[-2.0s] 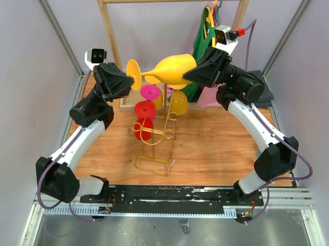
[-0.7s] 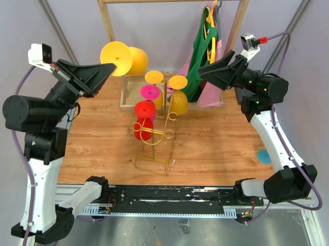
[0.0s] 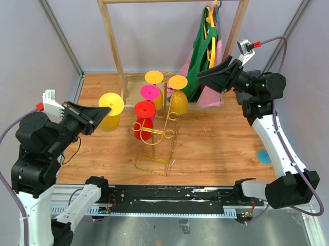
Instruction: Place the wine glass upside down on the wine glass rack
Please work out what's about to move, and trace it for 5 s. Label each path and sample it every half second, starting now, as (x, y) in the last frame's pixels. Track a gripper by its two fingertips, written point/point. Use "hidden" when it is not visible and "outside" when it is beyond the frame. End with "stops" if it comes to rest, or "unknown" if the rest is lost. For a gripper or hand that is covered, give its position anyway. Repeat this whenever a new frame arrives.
yellow wine glass: (111, 112) (123, 126) (128, 128) (129, 131) (130, 133) (132, 134) (134, 136) (137, 138) stops
robot's left gripper: (109, 106)/(109, 106) (123, 118)/(123, 118) (126, 119)/(126, 119) (127, 122)/(127, 122) (129, 125)/(129, 125) (131, 127)/(131, 127) (134, 130)/(134, 130) (134, 134)/(136, 131) (122, 133)/(128, 129) (100, 124)/(108, 120) (93, 99)/(102, 95)
robot's right gripper: (198, 78)/(197, 74) (199, 81)/(199, 76) (198, 81)/(199, 77) (197, 80)/(198, 77) (197, 79)/(197, 76) (195, 79)/(196, 76) (195, 78)/(196, 77) (195, 78)/(196, 77) (195, 79)/(196, 77) (194, 75)/(197, 74) (208, 81)/(217, 83)

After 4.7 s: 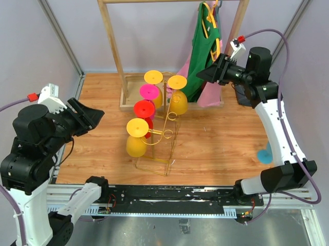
blue wine glass: (273, 148) (273, 148) (273, 148) (273, 148) (273, 148) (273, 148) (272, 150) (268, 112) (266, 62) (247, 19) (214, 13)
robot's left gripper: (94, 114)/(103, 110) (99, 89)/(108, 85) (110, 81)/(119, 80) (118, 84)/(127, 83) (121, 83)/(129, 83) (126, 83)/(134, 82) (126, 83)/(134, 82) (126, 83)/(133, 82) (128, 84)/(134, 81) (132, 77)/(136, 73) (141, 66)/(142, 62)
robot's right gripper: (197, 75)/(204, 76) (221, 93)/(232, 95) (253, 117)/(264, 121) (263, 132)/(274, 137) (267, 137)/(278, 142) (266, 141)/(275, 146) (268, 142)/(268, 142) (271, 117)/(272, 117) (264, 61)/(265, 62) (255, 9)/(255, 10) (226, 20)/(226, 20)

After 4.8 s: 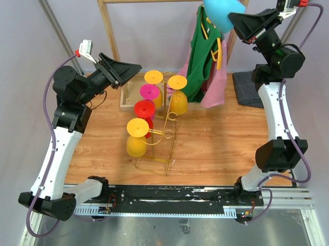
blue wine glass: (220, 6) (200, 27) (181, 47) (163, 65) (156, 66) (151, 64) (154, 67) (158, 69) (172, 72) (187, 83) (191, 96)
robot's left gripper: (139, 70)/(141, 66) (148, 61)/(144, 56) (143, 66)/(132, 62) (129, 69)/(124, 69) (124, 72)/(124, 72) (118, 71)/(118, 71) (122, 67)/(122, 67) (141, 66)/(141, 66) (158, 62)/(158, 62) (176, 75)/(176, 75) (185, 92)/(185, 92)
robot's right gripper: (230, 13)/(229, 13) (213, 44)/(212, 44) (193, 63)/(192, 62) (182, 70)/(181, 70) (179, 72)/(177, 71) (184, 75)/(176, 70) (206, 63)/(204, 61) (210, 63)/(212, 61) (212, 66)/(216, 63) (218, 62)/(223, 60) (219, 61)/(224, 60)

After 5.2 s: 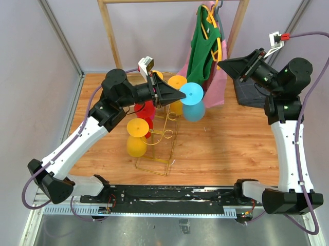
blue wine glass: (193, 103) (190, 109) (186, 108) (182, 108) (179, 107) (176, 105) (173, 103) (171, 103) (169, 105) (171, 108) (175, 110)
robot's left gripper: (185, 95)/(185, 95) (185, 99)/(185, 99) (183, 98)/(183, 98) (180, 96)/(180, 96) (177, 95)/(177, 95) (172, 92)/(172, 92) (170, 92)/(170, 92) (170, 91)/(170, 91) (167, 93)/(167, 93) stops

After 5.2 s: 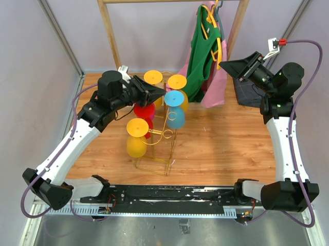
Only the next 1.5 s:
robot's left gripper: (163, 92)/(164, 90) (143, 77)/(149, 72) (122, 86)/(138, 79) (122, 90)/(139, 84)
robot's right gripper: (221, 62)/(224, 63) (220, 65)/(225, 66) (218, 70)/(228, 73) (220, 74)/(232, 78)

